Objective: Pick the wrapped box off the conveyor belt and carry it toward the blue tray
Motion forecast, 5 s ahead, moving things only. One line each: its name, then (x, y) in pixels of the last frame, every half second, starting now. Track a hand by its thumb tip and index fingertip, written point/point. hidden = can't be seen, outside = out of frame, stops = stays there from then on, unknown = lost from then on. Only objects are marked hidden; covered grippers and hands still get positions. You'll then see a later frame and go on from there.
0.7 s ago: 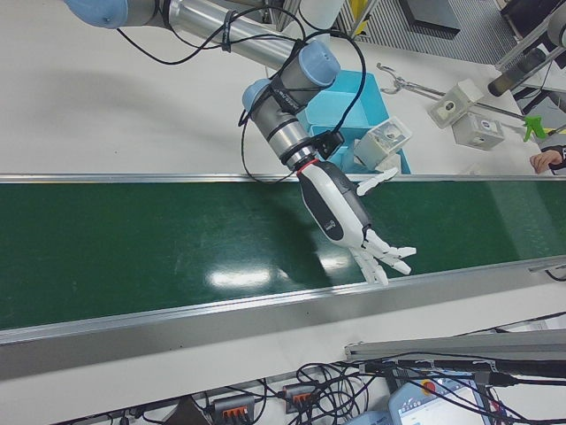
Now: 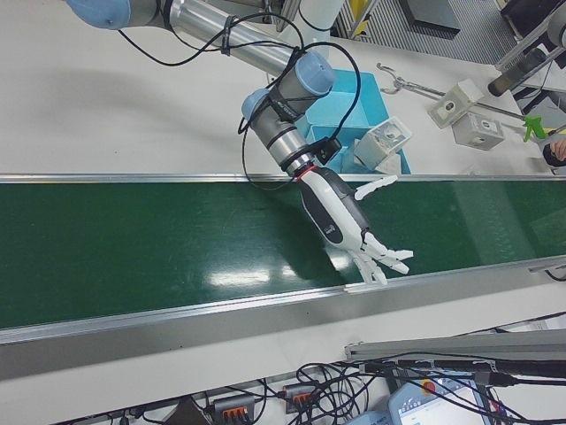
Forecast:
plastic-wrapped white box: hidden hidden hidden (563, 210) (561, 209) (553, 209) (541, 208) (529, 208) (514, 209) (498, 210) (477, 211)
white box with printed label: (478, 132) (478, 132) (477, 131) (492, 134) (530, 141) (536, 142) (520, 140) (504, 139) (489, 140) (483, 142) (516, 151)
white five-fingered robot hand: (396, 177)/(413, 253) (397, 176)/(413, 253) (397, 176)/(414, 252) (397, 175)/(414, 251) (398, 175)/(415, 249) (398, 174)/(414, 249) (397, 174)/(414, 249) (397, 175)/(413, 248) (398, 179)/(415, 245) (398, 181)/(416, 242) (396, 180)/(416, 238)
human hand: (555, 158)/(552, 147) (530, 151)/(525, 136) (504, 145)/(499, 126) (498, 145)/(492, 127) (520, 157)/(515, 146) (525, 161)/(523, 153) (519, 159)/(520, 151) (514, 157)/(515, 146) (509, 153)/(501, 133) (510, 151)/(496, 126) (534, 159)/(530, 139)

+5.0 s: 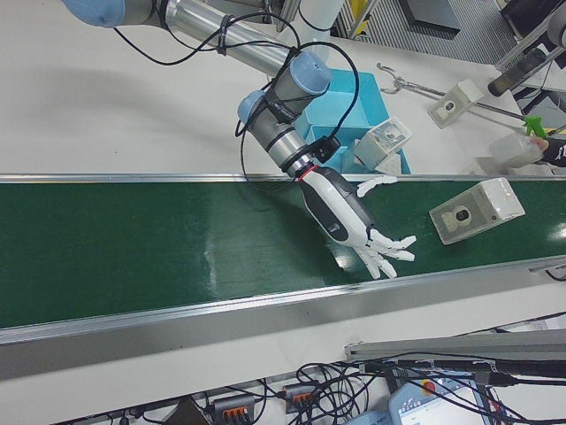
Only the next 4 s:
plastic-wrapped white box: (477, 211) (456, 211) (436, 210) (423, 209) (410, 208) (408, 180) (408, 146) (408, 111) (396, 102)
white box with printed label: (516, 151) (525, 150) (532, 149) (527, 152) (522, 154) (528, 159) (536, 163) (544, 168) (549, 169)
white five-fingered robot hand: (396, 180)/(416, 238) (401, 180)/(420, 242) (403, 180)/(423, 244) (400, 180)/(423, 241) (396, 181)/(422, 239) (395, 154)/(420, 210) (395, 121)/(418, 175) (395, 88)/(416, 140) (381, 78)/(407, 130)
human hand: (534, 159)/(530, 139) (542, 157)/(538, 142) (544, 155)/(539, 144) (525, 154)/(517, 143) (506, 152)/(495, 143) (508, 156)/(496, 147) (514, 160)/(503, 152) (520, 164)/(509, 157) (521, 170)/(510, 162)

